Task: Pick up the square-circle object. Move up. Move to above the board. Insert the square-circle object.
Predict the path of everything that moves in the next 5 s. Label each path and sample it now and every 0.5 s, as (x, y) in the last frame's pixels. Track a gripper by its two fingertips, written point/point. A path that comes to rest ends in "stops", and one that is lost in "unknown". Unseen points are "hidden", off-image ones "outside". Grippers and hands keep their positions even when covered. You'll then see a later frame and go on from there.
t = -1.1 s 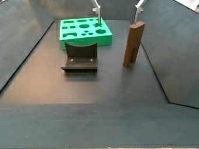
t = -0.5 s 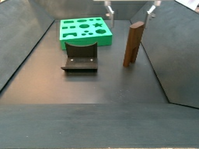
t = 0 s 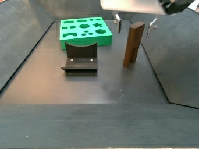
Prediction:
brown two-pronged square-circle peg: (133, 44) (133, 44) (135, 45) (134, 44) (133, 39) (132, 27) (126, 16) (121, 9) (117, 4) hidden hidden
gripper: (120, 32)/(145, 36) (126, 35)/(148, 41) (132, 36)/(141, 39) (131, 35)/(141, 38) (131, 32)/(141, 35) (131, 16)/(142, 19) outside/(137, 2) outside outside outside outside

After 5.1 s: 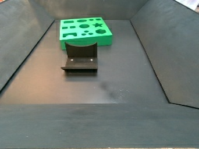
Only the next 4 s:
brown two-pronged square-circle peg: hidden hidden hidden (104, 0) (102, 3) (99, 5) (95, 6) (94, 6) (94, 7)
gripper: outside outside outside outside outside outside outside outside (94, 0)/(96, 2)

